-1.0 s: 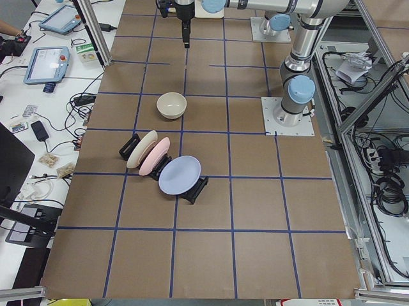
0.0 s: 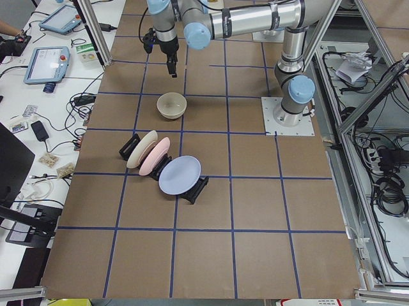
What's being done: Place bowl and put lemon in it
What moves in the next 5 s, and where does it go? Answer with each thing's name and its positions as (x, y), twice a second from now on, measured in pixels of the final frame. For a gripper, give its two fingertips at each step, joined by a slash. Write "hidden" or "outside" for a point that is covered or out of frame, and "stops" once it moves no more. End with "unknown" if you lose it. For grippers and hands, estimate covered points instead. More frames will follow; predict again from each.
cream bowl: (171, 105) (171, 105) (171, 105) (172, 103) (172, 93) (175, 77) (179, 55) (183, 55) stops
left gripper: (174, 78)/(174, 74) (171, 102)/(171, 97) (168, 125)/(168, 118) (170, 120)/(170, 115) (171, 108)/(171, 105) (174, 91)/(174, 89) (181, 66)/(181, 64) (185, 65)/(185, 63) (184, 68)/(184, 64) (181, 64)/(181, 59) (178, 56)/(178, 51)
right gripper: outside outside outside outside outside (177, 3)/(177, 0) (176, 5)/(177, 1) (177, 5)/(177, 1) outside outside (184, 8)/(185, 3)

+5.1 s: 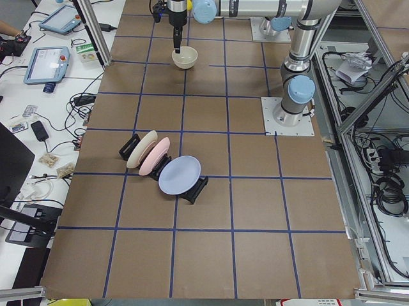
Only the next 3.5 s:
yellow lemon: (186, 4) (187, 22) (189, 39) (188, 50) (186, 55) (184, 59) stops
right gripper: (184, 8)/(185, 3) (185, 25)/(185, 19) (186, 42)/(186, 36) (185, 52)/(185, 46) (182, 54)/(183, 48) (181, 55)/(181, 50) outside outside

